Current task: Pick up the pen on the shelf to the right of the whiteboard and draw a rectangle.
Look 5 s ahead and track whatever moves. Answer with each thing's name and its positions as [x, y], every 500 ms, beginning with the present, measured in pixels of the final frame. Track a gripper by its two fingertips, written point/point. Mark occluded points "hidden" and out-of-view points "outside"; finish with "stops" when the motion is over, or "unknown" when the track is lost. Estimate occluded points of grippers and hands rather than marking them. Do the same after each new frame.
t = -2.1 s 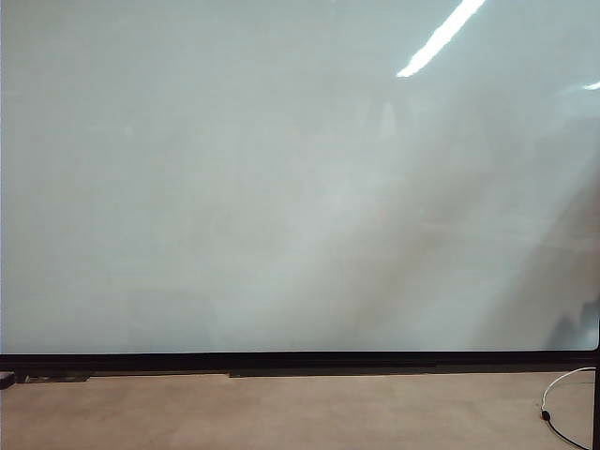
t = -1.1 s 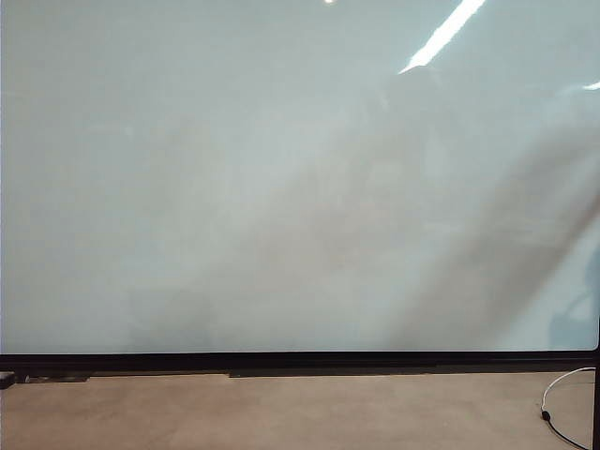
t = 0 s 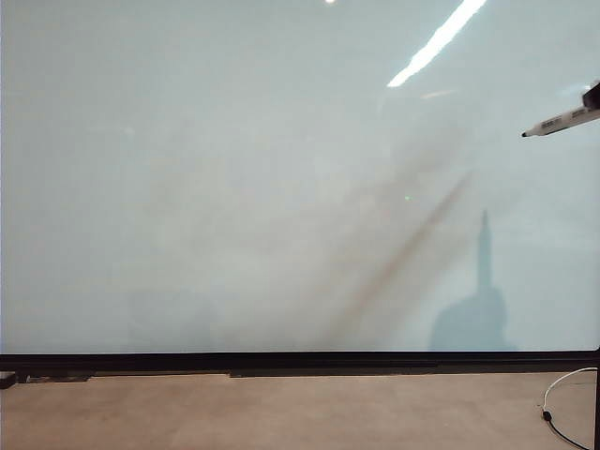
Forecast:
white marker pen with black tip: [576, 117] [529, 129] [473, 159] [394, 188] [370, 192] [360, 189] [361, 178] [369, 173] [376, 169] stops
robot's right gripper: [596, 97]/outside [548, 110]/[554, 109] [480, 143]/[485, 142] [397, 172]/[402, 171] [374, 178]/[379, 177] [365, 175]/[369, 174] [363, 167]/[368, 166] [375, 159]/[379, 158] [384, 156]/[388, 155] [385, 154]/[389, 153] [384, 150]/[388, 149]

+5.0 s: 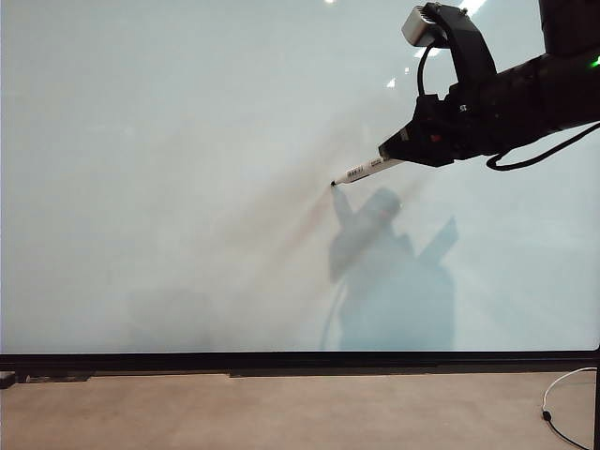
white marker pen with black tip: [376, 165] [376, 165] [376, 166] [377, 162] [378, 156] [379, 149] [380, 139] [382, 125] [382, 114] [379, 107] [379, 102]
robot's right gripper: [384, 150]/[388, 149] [384, 149]/[388, 148] [384, 151]/[388, 150] [384, 151]/[388, 150] [385, 147]/[389, 145] [386, 133]/[391, 132] [386, 124]/[391, 123] [388, 108]/[393, 106] [389, 95]/[393, 93] [388, 90]/[393, 89] [389, 88]/[394, 87]

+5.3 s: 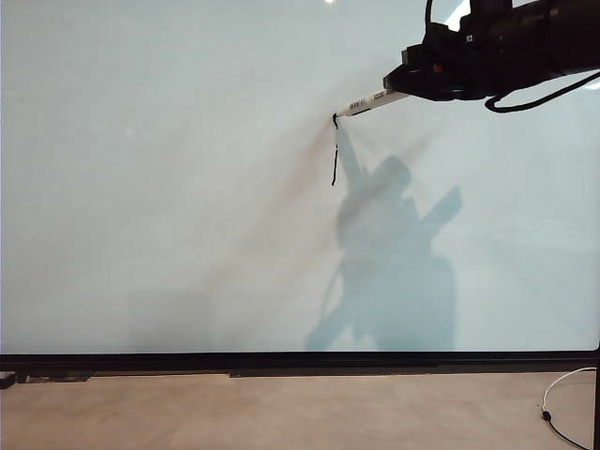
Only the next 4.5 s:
white marker pen with black tip: [380, 98] [384, 96] [398, 91] [406, 91] [415, 93] [436, 94] [458, 93] [427, 108] [400, 144] [385, 157]
robot's right gripper: [390, 81]/[394, 81] [394, 79]/[398, 79] [410, 75]/[415, 75] [420, 74]/[425, 74] [425, 73]/[430, 73] [448, 80]/[453, 80] [470, 75]/[476, 74] [442, 85]/[447, 85] [405, 129]/[410, 130] [389, 143]/[394, 144]

